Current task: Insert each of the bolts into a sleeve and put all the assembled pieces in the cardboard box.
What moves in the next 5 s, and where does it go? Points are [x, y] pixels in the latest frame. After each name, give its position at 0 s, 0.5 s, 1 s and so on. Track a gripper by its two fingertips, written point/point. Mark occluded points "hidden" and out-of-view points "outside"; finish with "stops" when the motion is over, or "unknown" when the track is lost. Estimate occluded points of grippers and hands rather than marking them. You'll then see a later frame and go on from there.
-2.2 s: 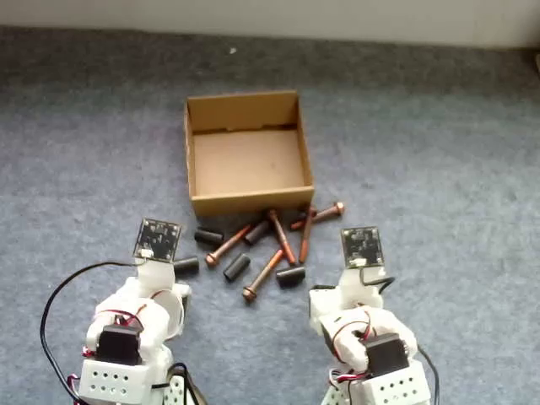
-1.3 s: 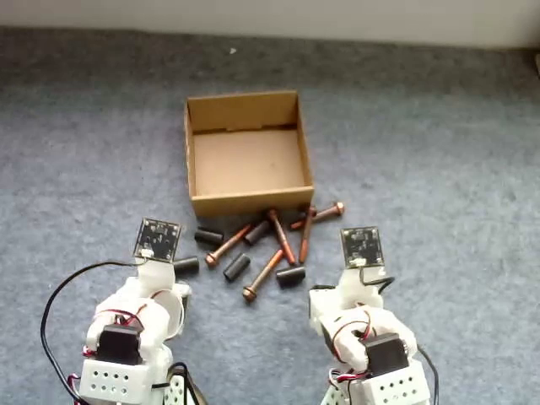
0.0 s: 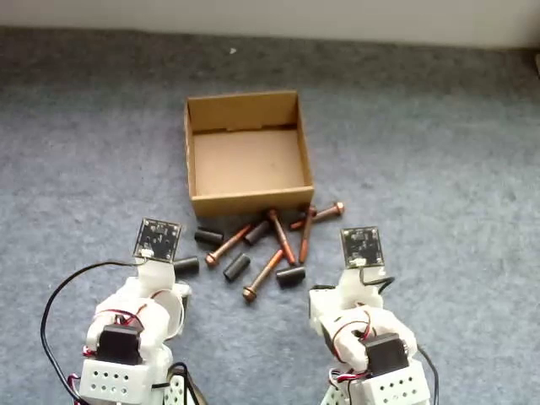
left gripper: [167, 278]/[174, 280] [167, 278]/[174, 280] [148, 274]/[155, 274] [141, 273]/[147, 273] [137, 273]/[144, 273] stops
right gripper: [327, 289]/[335, 289] [327, 290]/[336, 289] [351, 256]/[366, 256] [337, 258]/[354, 252] [312, 273]/[329, 257] [288, 287]/[305, 263] [283, 288]/[299, 264] [284, 287]/[298, 264] [284, 285]/[297, 265] [284, 284]/[297, 268] [285, 277]/[299, 264]

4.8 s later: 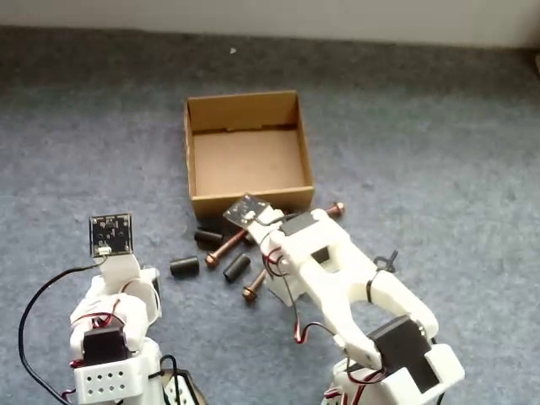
black sleeve: hidden hidden hidden hidden [368, 232] [412, 229] [425, 226] stops
left gripper: [133, 273]/[140, 273] [133, 273]/[140, 273] [133, 273]/[140, 273] [108, 270]/[115, 270] [127, 251]/[133, 252] [181, 239]/[194, 244] [245, 224]/[267, 233] [269, 226]/[291, 233] [272, 223]/[293, 228] [273, 224]/[294, 228] [278, 226]/[298, 231]
right gripper: [283, 283]/[296, 269] [287, 268]/[302, 257] [291, 253]/[308, 246] [330, 241]/[348, 243] [357, 225]/[375, 235] [403, 218]/[418, 233] [418, 215]/[432, 232] stops

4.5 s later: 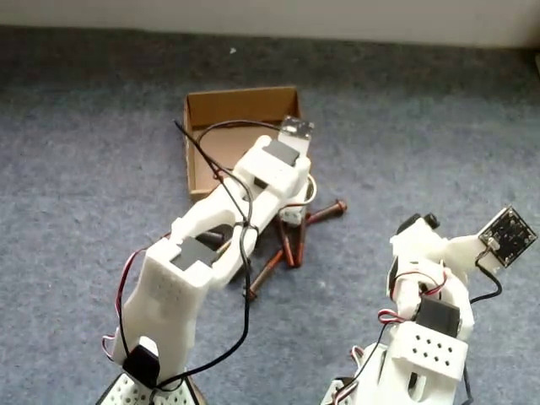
black sleeve: [425, 226] [425, 226] [425, 226] [422, 230] [421, 230] [416, 230] [410, 230] [405, 229] [350, 229] [321, 227] [270, 249]
copper bolt: [285, 238] [287, 239] [289, 239] [289, 239] [289, 239] [282, 237] [271, 233] [257, 230] [230, 207] [219, 202] [192, 186]
left gripper: [273, 224]/[294, 228] [278, 226]/[298, 231] [282, 229]/[301, 235] [284, 230]/[299, 235] [284, 225]/[297, 229] [279, 221]/[290, 225] [269, 218]/[280, 222] [256, 213]/[267, 217] [226, 198]/[238, 201] [212, 192]/[227, 195] [183, 179]/[200, 178]
right gripper: [418, 215]/[432, 232] [418, 215]/[432, 232] [418, 215]/[432, 232] [414, 219]/[429, 235] [412, 219]/[427, 235] [408, 219]/[423, 234] [401, 219]/[417, 234] [395, 219]/[412, 233] [339, 224]/[359, 232] [308, 225]/[330, 225] [257, 251]/[279, 244]

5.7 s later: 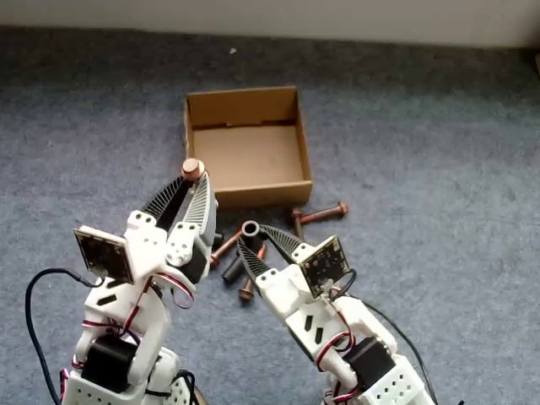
black sleeve: [252, 235] [252, 235] [252, 235] [252, 235] [252, 235] [252, 236] [252, 236] [253, 235] [259, 232] [267, 228] [289, 205]
copper bolt: [195, 181] [226, 192] [233, 197] [240, 202] [244, 205] [244, 206] [244, 208] [245, 214] [256, 222] [268, 229] [289, 205]
left gripper: [186, 175]/[205, 172] [217, 184]/[239, 185] [224, 188]/[245, 190] [230, 193]/[251, 196] [235, 196]/[255, 199] [235, 197]/[255, 200] [233, 197]/[257, 201] [222, 196]/[253, 203] [208, 197]/[234, 202] [193, 198]/[212, 202] [165, 208]/[170, 209]
right gripper: [239, 239]/[261, 226] [239, 239]/[261, 226] [239, 239]/[261, 226] [239, 239]/[261, 226] [239, 239]/[260, 226] [239, 239]/[260, 226] [239, 239]/[261, 227] [240, 238]/[261, 225] [246, 232]/[268, 222] [254, 226]/[277, 217] [276, 202]/[300, 197]

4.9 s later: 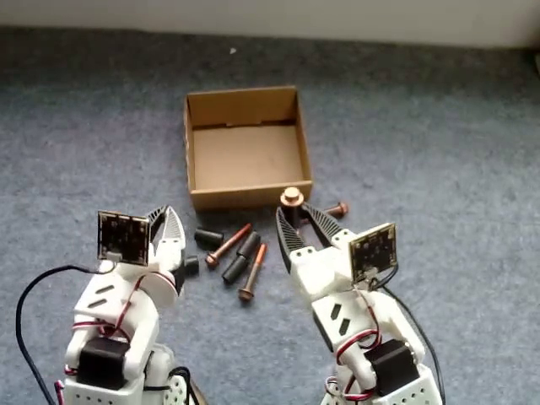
black sleeve: [292, 213] [276, 175] [261, 145] [260, 139] [266, 147] hidden hidden hidden hidden [283, 167] [283, 167]
copper bolt: [292, 213] [276, 175] [261, 145] [260, 141] [266, 149] hidden hidden hidden hidden [282, 167] [282, 167]
left gripper: [165, 206]/[170, 207] [165, 216]/[171, 217] [165, 223]/[171, 223] [165, 222]/[171, 223] [163, 221]/[170, 222] [155, 219]/[162, 220] [147, 218]/[154, 219] [142, 226]/[149, 227] [139, 231]/[146, 232] stops
right gripper: [279, 208]/[303, 204] [264, 174]/[287, 170] [249, 148]/[271, 144] [249, 143]/[270, 140] [256, 155]/[276, 150] [259, 165]/[283, 160] [261, 178]/[287, 174] [251, 205]/[277, 207] [241, 227]/[267, 234] [235, 238]/[260, 247] [237, 240]/[258, 249]

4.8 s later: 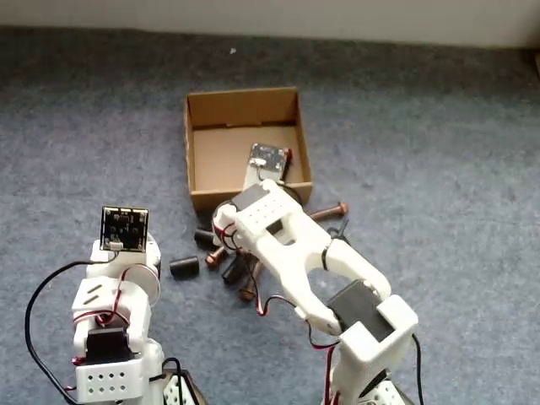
copper bolt: hidden hidden hidden hidden [300, 238] [300, 238] [300, 238] [300, 238] [300, 239] [298, 246] [296, 253]
left gripper: [139, 231]/[146, 232] [139, 231]/[146, 232] [139, 231]/[146, 232] [139, 231]/[146, 232] [136, 231]/[143, 232] [139, 220]/[146, 221] [184, 217]/[196, 221] [245, 217]/[264, 225] [273, 220]/[297, 228] [278, 223]/[302, 231] [284, 226]/[308, 234]
right gripper: [236, 240]/[259, 250] [238, 238]/[257, 247] [249, 235]/[267, 241] [286, 236]/[305, 240] [337, 237]/[355, 245] [379, 223]/[393, 236] [401, 218]/[413, 234] stops

